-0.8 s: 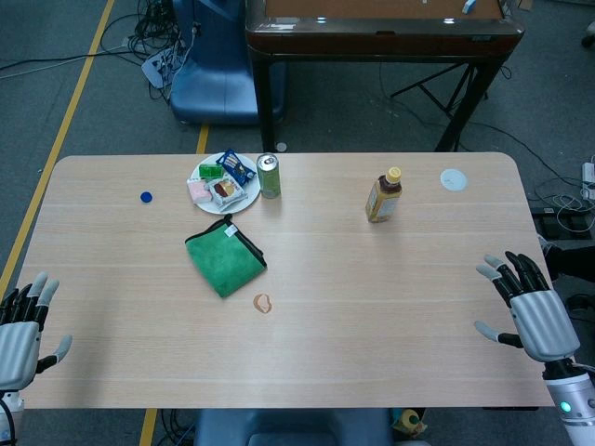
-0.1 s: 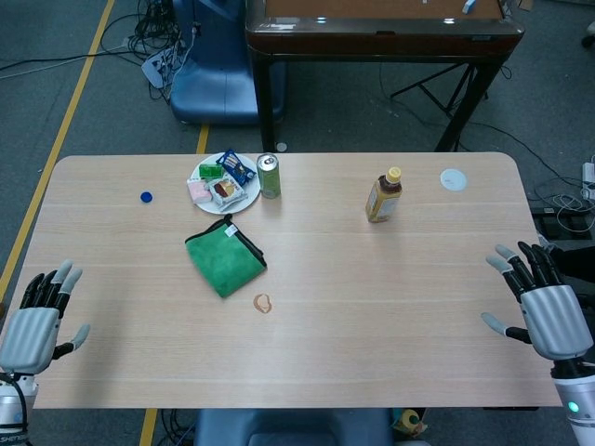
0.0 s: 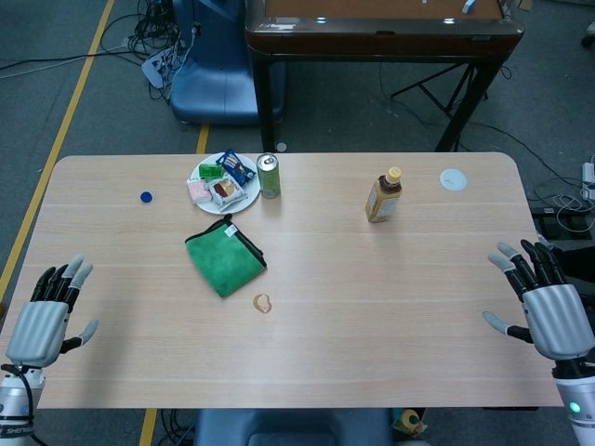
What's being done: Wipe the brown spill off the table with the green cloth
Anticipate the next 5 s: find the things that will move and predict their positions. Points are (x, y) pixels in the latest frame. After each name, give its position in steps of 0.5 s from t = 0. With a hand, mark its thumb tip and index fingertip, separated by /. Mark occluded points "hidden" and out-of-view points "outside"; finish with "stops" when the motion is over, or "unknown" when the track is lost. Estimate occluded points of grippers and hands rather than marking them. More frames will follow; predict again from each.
green cloth: (225, 256) (225, 256) (225, 256) (225, 256) (226, 257) (225, 266) (226, 281) (244, 303) (262, 315) (238, 286) (248, 296)
left robot hand: (96, 321)/(90, 265) (159, 305)/(167, 250) (199, 291)/(214, 238) (216, 285)/(233, 234) (225, 286)/(240, 241) (226, 290)/(241, 254) (229, 299)/(242, 271) (246, 323)/(262, 295) (264, 334)/(281, 307) (242, 303)/(257, 279) (251, 320)/(268, 293)
right robot hand: (484, 313)/(489, 256) (490, 316)/(496, 258) (493, 316)/(499, 258) (495, 315)/(502, 257) (499, 316)/(506, 257) (499, 316)/(506, 257) (497, 315)/(504, 257) (500, 317)/(508, 258) stops

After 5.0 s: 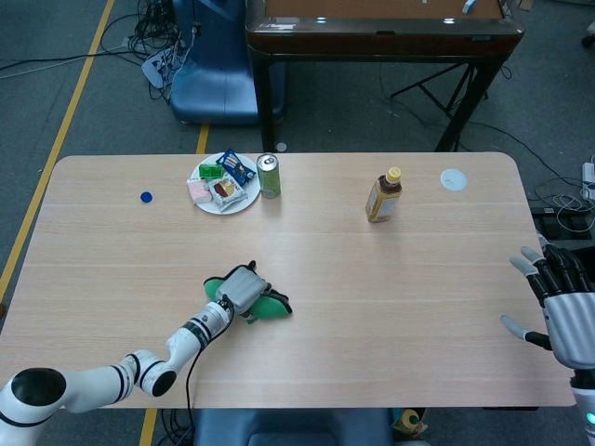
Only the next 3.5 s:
green cloth: (248, 296) (249, 298) (242, 284) (230, 259) stops
left robot hand: (251, 320)/(268, 293) (252, 318)/(268, 292) (245, 300)/(257, 274) (230, 271)/(238, 233) (218, 264)/(226, 209) (162, 274)/(158, 216) (106, 300)/(88, 240) (80, 326)/(55, 266)
right robot hand: (503, 317)/(511, 259) (504, 317)/(512, 259) (503, 317)/(512, 258) (502, 317)/(512, 258) (502, 316)/(511, 258) (493, 311)/(497, 254) (477, 313)/(475, 257) (469, 317)/(465, 262)

